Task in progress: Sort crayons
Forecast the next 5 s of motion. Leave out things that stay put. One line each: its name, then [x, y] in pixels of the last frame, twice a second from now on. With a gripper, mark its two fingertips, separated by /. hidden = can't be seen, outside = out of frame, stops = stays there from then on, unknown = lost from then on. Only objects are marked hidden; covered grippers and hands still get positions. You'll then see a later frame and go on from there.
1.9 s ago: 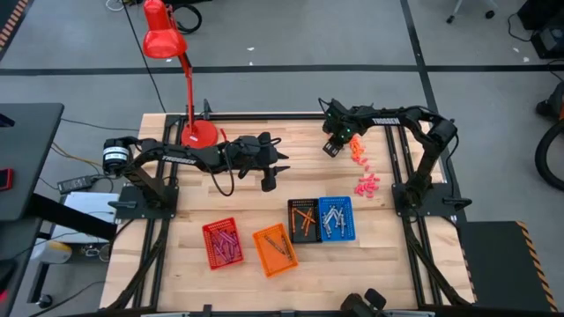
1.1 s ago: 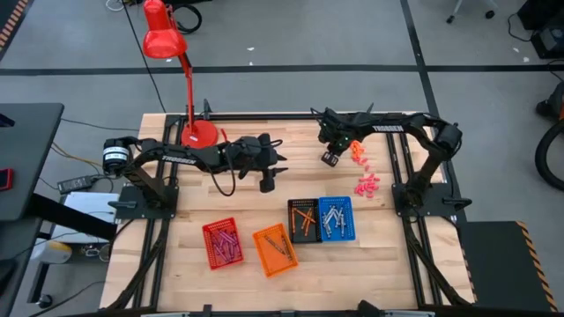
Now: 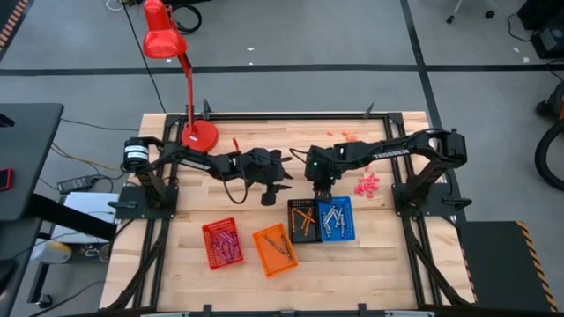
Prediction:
black basket: [305, 221] [305, 221] [305, 225] [305, 230] [306, 235] stops
robot's right gripper: [314, 191]/[314, 186] [309, 197]/[309, 191] [310, 201]/[311, 196] [312, 214]/[312, 208] [307, 204]/[307, 199] [308, 206]/[308, 201] [311, 201]/[311, 200] [309, 197]/[309, 195] [309, 192]/[309, 190] [310, 201]/[310, 200] [307, 235]/[305, 233]

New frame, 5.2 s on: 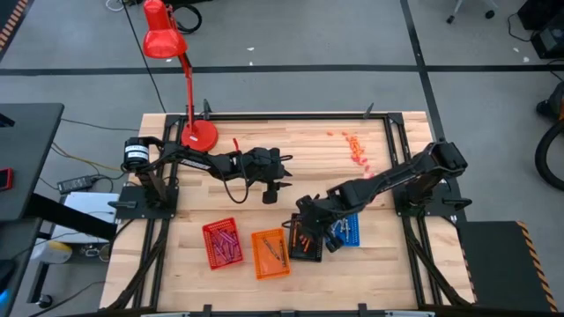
robot's left gripper: [292, 176]/[292, 185] [292, 176]/[292, 185] [293, 176]/[292, 184] [293, 176]/[292, 184] [291, 181]/[289, 189] [281, 173]/[281, 180] [252, 164]/[253, 172] [233, 164]/[235, 171] [220, 165]/[221, 172] stops
robot's right gripper: [308, 237]/[307, 235] [312, 216]/[309, 211] [332, 196]/[332, 191] [334, 209]/[334, 204] [328, 184]/[328, 179] [332, 168]/[333, 164] [346, 156]/[348, 152] [362, 151]/[363, 148] [373, 144]/[375, 140] [371, 143]/[373, 140] [360, 151]/[361, 149]

